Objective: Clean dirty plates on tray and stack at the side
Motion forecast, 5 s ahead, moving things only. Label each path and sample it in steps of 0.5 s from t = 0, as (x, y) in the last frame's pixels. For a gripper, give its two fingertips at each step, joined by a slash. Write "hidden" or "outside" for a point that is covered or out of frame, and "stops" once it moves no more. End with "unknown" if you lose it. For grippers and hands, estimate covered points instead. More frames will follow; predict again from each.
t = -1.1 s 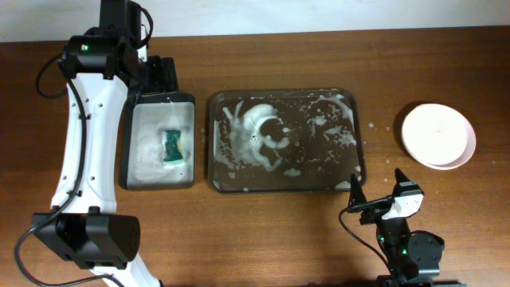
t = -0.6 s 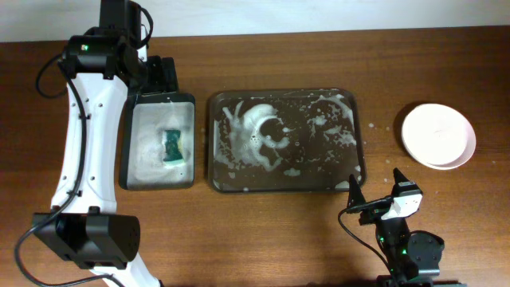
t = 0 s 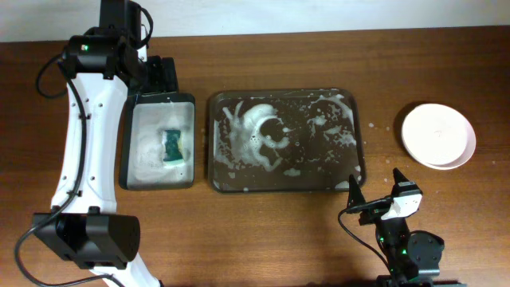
robot's left gripper: (126, 89)/(170, 82) (126, 88)/(170, 82) (73, 84)/(132, 73) (3, 156)/(77, 138) (72, 150)/(124, 137) (103, 174)/(151, 168) (122, 178)/(167, 179) (126, 181)/(170, 183) stops

